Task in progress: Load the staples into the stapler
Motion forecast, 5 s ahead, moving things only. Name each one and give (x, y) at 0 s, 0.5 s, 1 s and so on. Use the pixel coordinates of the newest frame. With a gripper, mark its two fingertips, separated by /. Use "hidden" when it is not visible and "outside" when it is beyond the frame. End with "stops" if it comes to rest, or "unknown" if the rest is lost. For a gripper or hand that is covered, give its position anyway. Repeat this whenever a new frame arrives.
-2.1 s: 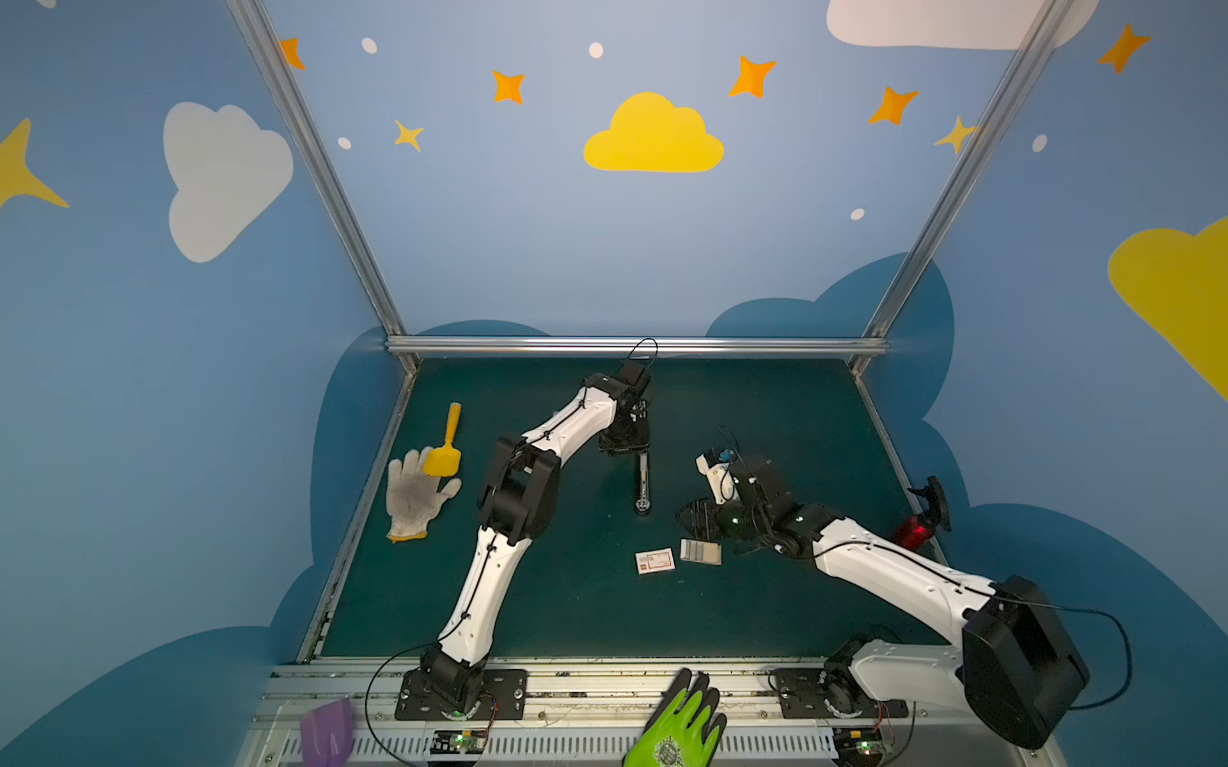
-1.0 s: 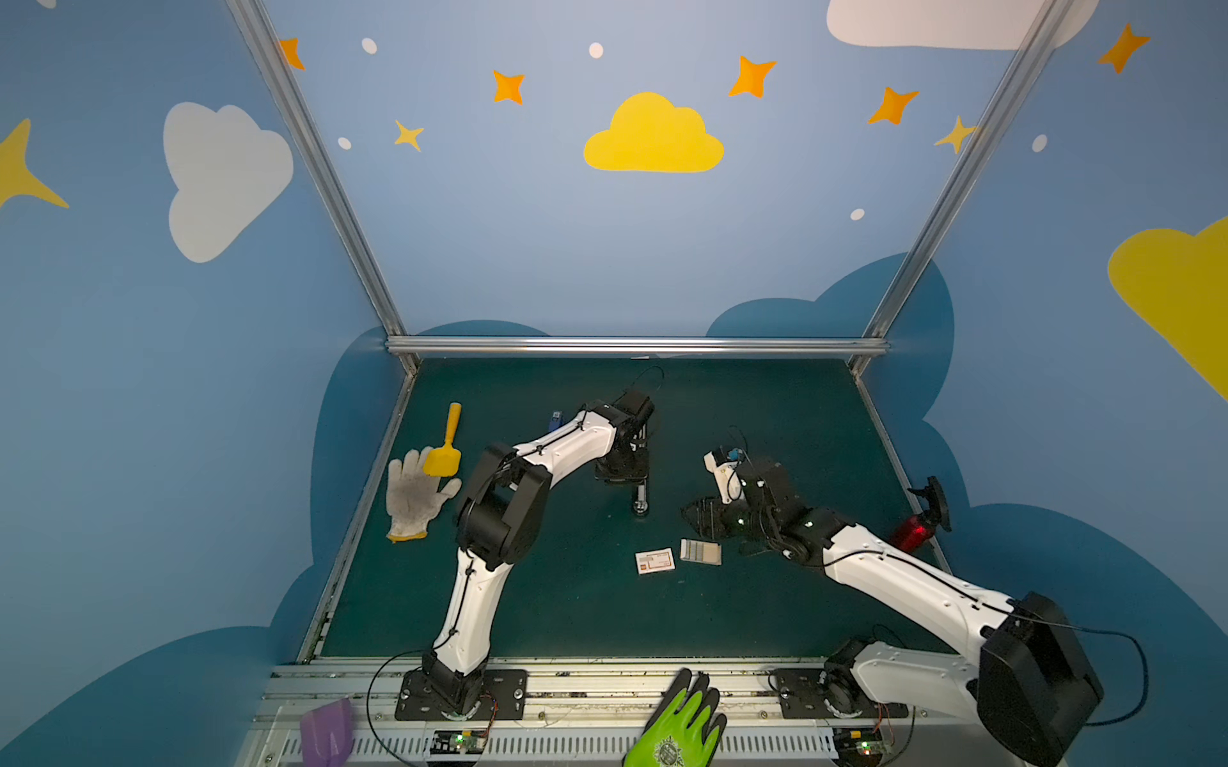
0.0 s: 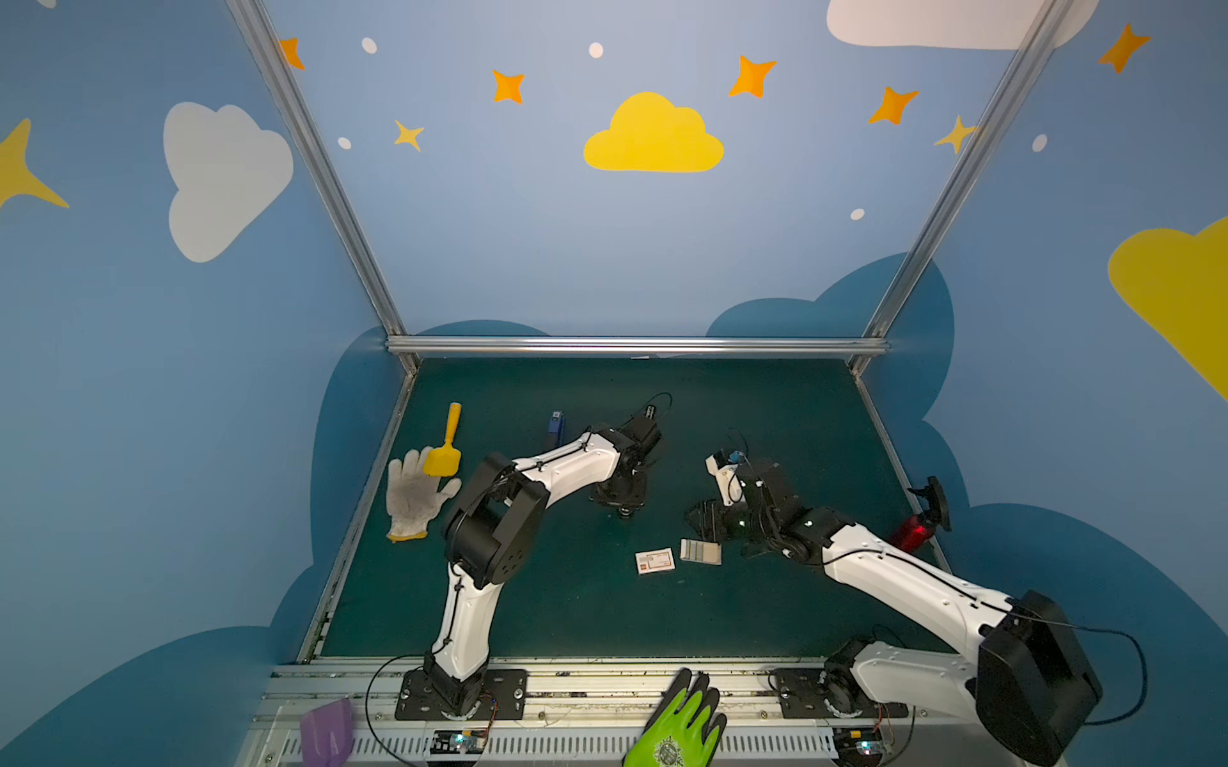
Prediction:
black stapler: (637, 462) (633, 462) (633, 462) (635, 464) (640, 470) (636, 484) stops
left gripper: (620, 510)/(635, 506) (602, 481)/(614, 487) (636, 449)/(648, 458) (646, 443)/(657, 453) (647, 451)/(660, 459) (642, 466)/(655, 474) (641, 476)/(654, 481) (643, 476)/(656, 481) (643, 476)/(656, 481) (619, 504)/(631, 512) (599, 527)/(611, 539)
right gripper: (685, 512)/(695, 531) (681, 504)/(691, 522) (696, 492)/(707, 507) (702, 478)/(711, 494) (698, 466)/(709, 480) (690, 449)/(700, 462) (683, 443)/(691, 462) (680, 440)/(689, 455) stops

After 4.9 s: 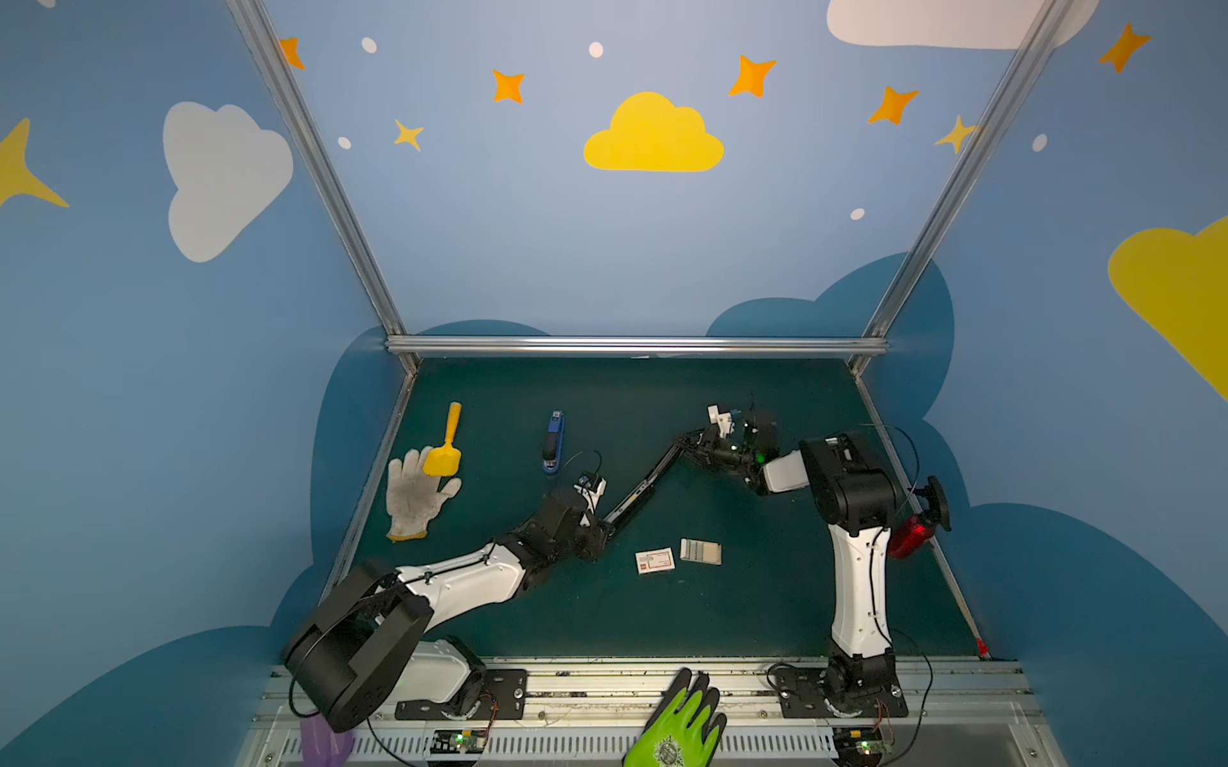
black stapler: (643, 485) (643, 485) (643, 485) (643, 485) (642, 486) (635, 490) (629, 494) (626, 496) (623, 498) stops
left gripper: (599, 527)/(610, 539) (600, 527)/(611, 539) (600, 528)/(611, 540) (601, 529)/(612, 541) (602, 529)/(614, 541) (601, 528)/(613, 540) (599, 524)/(611, 535) (599, 517)/(610, 528) (600, 510)/(611, 522) (602, 505)/(613, 515) (605, 494)/(617, 503)
right gripper: (679, 439)/(685, 451) (679, 439)/(685, 451) (679, 439)/(685, 451) (677, 433)/(683, 445) (665, 428)/(671, 441) (645, 436)/(652, 449) (634, 444)/(641, 459) (630, 450)/(638, 466) (627, 457)/(635, 472) (620, 467)/(627, 484) (622, 477)/(629, 496)

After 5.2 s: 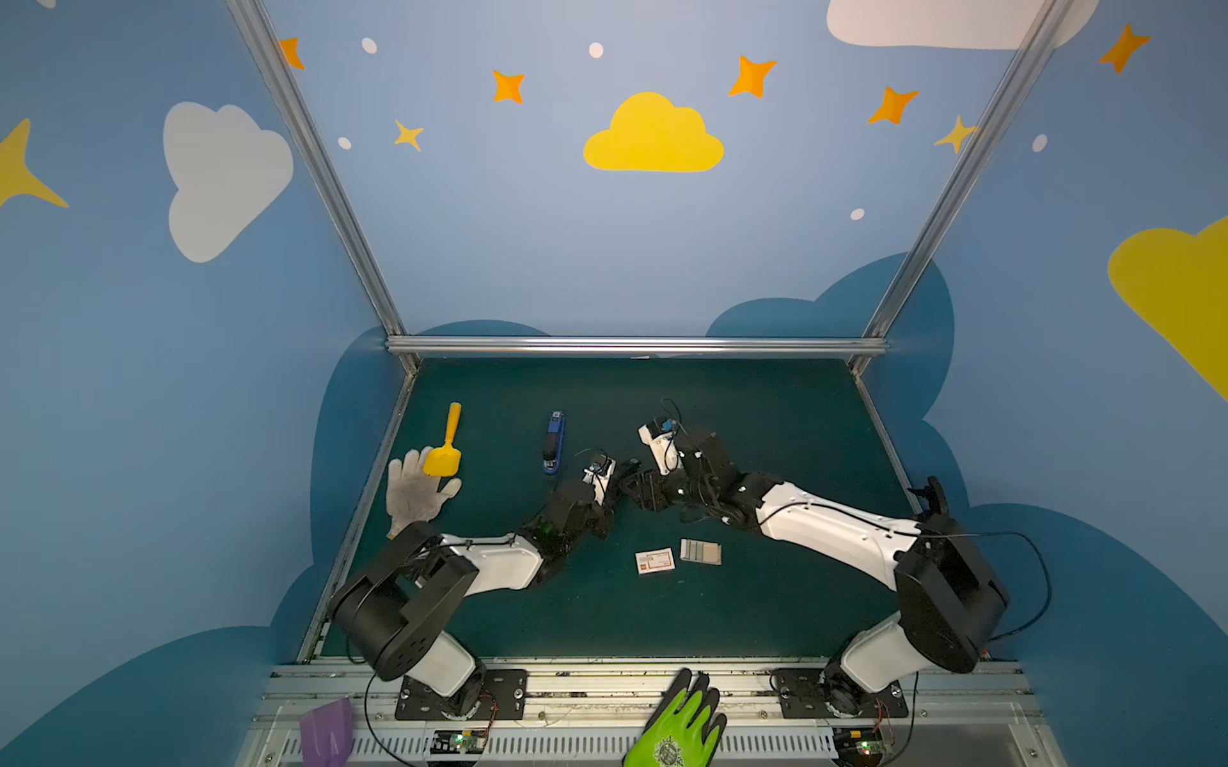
black stapler: (614, 489) (615, 473) (619, 462) stops
left gripper: (606, 489)/(620, 497) (608, 476)/(621, 483) (611, 466)/(625, 472) (614, 466)/(630, 469) (615, 471)/(631, 475) (612, 468)/(629, 473) (608, 465)/(626, 471) (605, 459)/(603, 491) (547, 469)/(550, 496) (506, 472)/(512, 497) (505, 466)/(512, 489)
right gripper: (626, 481)/(633, 500) (655, 487)/(667, 508) (677, 492)/(690, 513) (684, 498)/(697, 518) (689, 503)/(701, 522) (691, 504)/(702, 523) (692, 506)/(704, 525) (701, 501)/(711, 524) (743, 480)/(745, 503) (780, 471)/(778, 495) (787, 468)/(782, 493)

